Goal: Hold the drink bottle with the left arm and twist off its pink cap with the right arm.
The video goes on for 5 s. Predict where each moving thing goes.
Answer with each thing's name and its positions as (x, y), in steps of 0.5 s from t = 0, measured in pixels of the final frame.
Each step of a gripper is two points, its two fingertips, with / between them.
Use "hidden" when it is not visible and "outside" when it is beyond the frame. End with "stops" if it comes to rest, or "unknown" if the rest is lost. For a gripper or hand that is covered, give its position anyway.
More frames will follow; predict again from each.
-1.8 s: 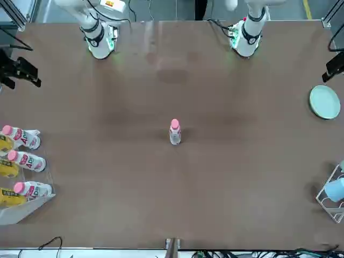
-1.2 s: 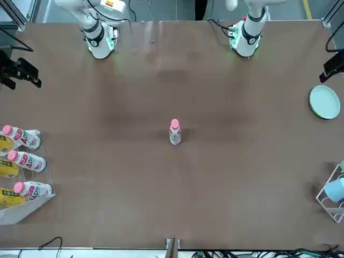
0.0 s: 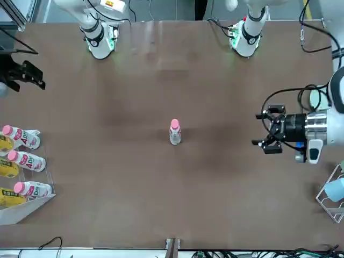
left gripper: (44, 89)/(19, 91) (58, 92)/(32, 96) (69, 97)/(45, 99) (88, 102)/(64, 104) (110, 105)/(88, 107) (126, 109)/(105, 111) (138, 113)/(117, 114) (150, 116)/(129, 115) (155, 115)/(135, 114) (160, 111)/(140, 110) (167, 108)/(148, 108)
right gripper: (252, 142)/(256, 116) (234, 153)/(238, 129) (234, 155)/(236, 131) (228, 159)/(229, 135) (222, 162)/(222, 139) (215, 163)/(215, 141) (208, 163)/(207, 141) (200, 158)/(200, 137) (195, 151)/(196, 132) (191, 146)/(192, 128) (186, 142)/(188, 125)

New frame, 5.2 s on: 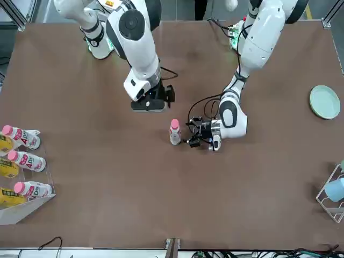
left gripper: (170, 107)/(150, 108) (179, 109)/(161, 109) (182, 114)/(163, 114) (182, 115)/(164, 114) (183, 117)/(165, 115) (183, 123)/(166, 119) stops
right gripper: (183, 141)/(186, 124) (181, 139)/(184, 122) (180, 138)/(183, 122) (180, 138)/(183, 122) (179, 140)/(182, 123) (179, 142)/(182, 126) (177, 143)/(179, 127) (176, 144)/(178, 128) (175, 147)/(177, 131) stops

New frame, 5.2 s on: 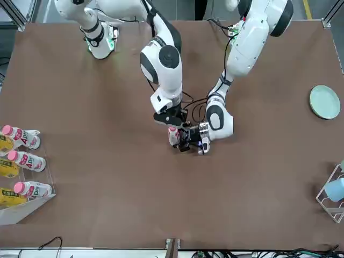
left gripper: (183, 125)/(166, 120) (182, 126)/(166, 122) (180, 127)/(166, 124) (177, 127)/(168, 124) (176, 127)/(168, 125) (176, 126)/(168, 125) (176, 126)/(168, 126) (176, 125)/(168, 127) stops

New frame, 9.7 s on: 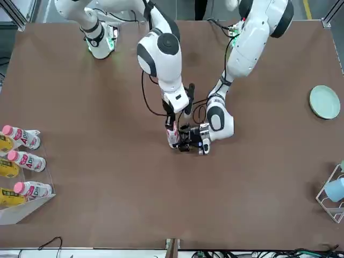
pink bottle cap: (172, 123) (139, 149) (140, 153) (143, 151) stops
left gripper: (172, 118)/(171, 127) (140, 145)/(137, 153) (142, 148)/(137, 156) (144, 146)/(136, 157) (124, 141)/(114, 157) (82, 123)/(62, 137) (42, 105)/(15, 108) (28, 92)/(1, 95) (28, 93)/(1, 95) (29, 95)/(2, 96) (29, 97)/(3, 97)
right gripper: (172, 145)/(174, 136) (172, 145)/(174, 136) (173, 146)/(174, 136) (173, 147)/(175, 134) (175, 149)/(176, 132) (178, 152)/(181, 134) (185, 152)/(186, 134) (203, 156)/(206, 140) (217, 159)/(221, 153) (237, 163)/(240, 156) (257, 167)/(258, 159)

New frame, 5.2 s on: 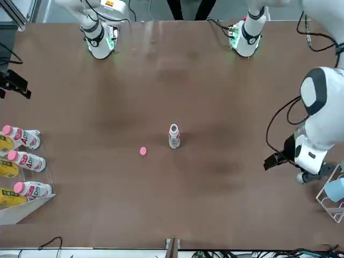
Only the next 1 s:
right gripper: (265, 168)/(266, 161) (283, 156)/(283, 146) (300, 143)/(301, 132)

